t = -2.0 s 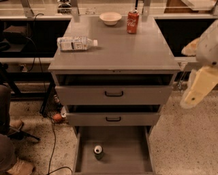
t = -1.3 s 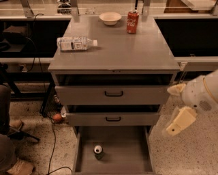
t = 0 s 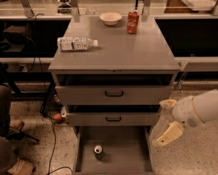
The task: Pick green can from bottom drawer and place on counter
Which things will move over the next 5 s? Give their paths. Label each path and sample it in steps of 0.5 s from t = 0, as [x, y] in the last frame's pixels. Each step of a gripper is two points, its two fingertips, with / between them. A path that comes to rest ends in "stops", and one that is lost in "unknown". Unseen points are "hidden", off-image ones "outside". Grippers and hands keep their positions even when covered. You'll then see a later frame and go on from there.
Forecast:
robot gripper: [160, 103]/[155, 144] [147, 120]/[139, 156] [138, 129]/[130, 162] [132, 134]/[125, 165] [126, 136]/[119, 167] [120, 139]/[113, 169] [117, 141]/[110, 170] [116, 141]/[108, 170] [112, 141]/[104, 169] [108, 141]/[101, 168] [104, 142]/[98, 166]

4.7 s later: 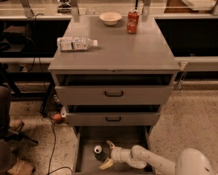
green can: [99, 152] [99, 152] [98, 152] [99, 152] [102, 152] [107, 151] [114, 148] [120, 145] [128, 143] [138, 140] [147, 129]
robot gripper: [107, 142]/[100, 168] [103, 142]/[97, 165] [99, 143]/[94, 162] [97, 144]/[93, 159] [100, 145]/[97, 157] [104, 145]/[103, 155] [111, 142]/[109, 153] [116, 139]/[114, 150] [124, 135]/[122, 147] [133, 132]/[130, 144] [142, 120]/[139, 133]

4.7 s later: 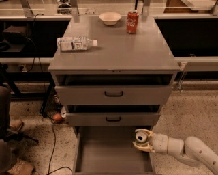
green can: [141, 139] [150, 124] [160, 109] [164, 99] [165, 84] [163, 66] [161, 48] [150, 39] [142, 35] [137, 37] [135, 38]
robot gripper: [136, 131]/[133, 143] [145, 115]/[142, 128] [155, 99]/[151, 113] [159, 89]/[155, 103] [160, 74]/[155, 87] [159, 55]/[154, 68] [158, 37]/[153, 50] [146, 29]/[141, 39] [138, 27]/[134, 34] [133, 29]/[129, 35] [131, 29]/[127, 35]

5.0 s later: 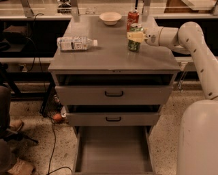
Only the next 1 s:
robot gripper: [131, 29]/[127, 35] [131, 29]/[127, 37] [132, 30]/[126, 41]

